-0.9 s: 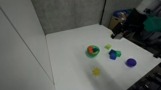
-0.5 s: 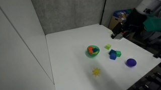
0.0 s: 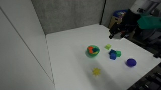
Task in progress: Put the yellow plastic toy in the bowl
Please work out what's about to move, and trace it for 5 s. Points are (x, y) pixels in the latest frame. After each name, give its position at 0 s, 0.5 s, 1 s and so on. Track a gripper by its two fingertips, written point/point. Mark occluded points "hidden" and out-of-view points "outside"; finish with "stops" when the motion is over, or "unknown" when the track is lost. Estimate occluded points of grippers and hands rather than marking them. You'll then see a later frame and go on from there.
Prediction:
yellow star-shaped plastic toy: (96, 72) (96, 72) (96, 72) (96, 72) (96, 72) (96, 72) (96, 72) (96, 72) (95, 69) (93, 60) (93, 52)
gripper: (121, 37)/(111, 38) (116, 41)/(106, 43) (114, 50)/(105, 52) (110, 58)/(101, 61) (106, 63)/(98, 66) (104, 66)/(96, 69) (102, 67)/(94, 70) (99, 69)/(95, 70) (97, 67)/(96, 67) (94, 58)/(93, 58) (93, 47)/(92, 47)

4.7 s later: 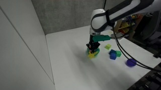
yellow star-shaped plastic toy: (92, 55) (93, 50) (95, 46) (95, 48) (95, 51) stops
gripper: (93, 53)/(92, 53) (94, 44)/(93, 44) (96, 44)/(95, 44) (96, 46)/(95, 46) (98, 47)/(95, 47) (99, 44)/(92, 45) (100, 40)/(92, 41) (106, 39)/(98, 41) (115, 39)/(107, 41) (128, 35)/(118, 37) (138, 27)/(127, 29)

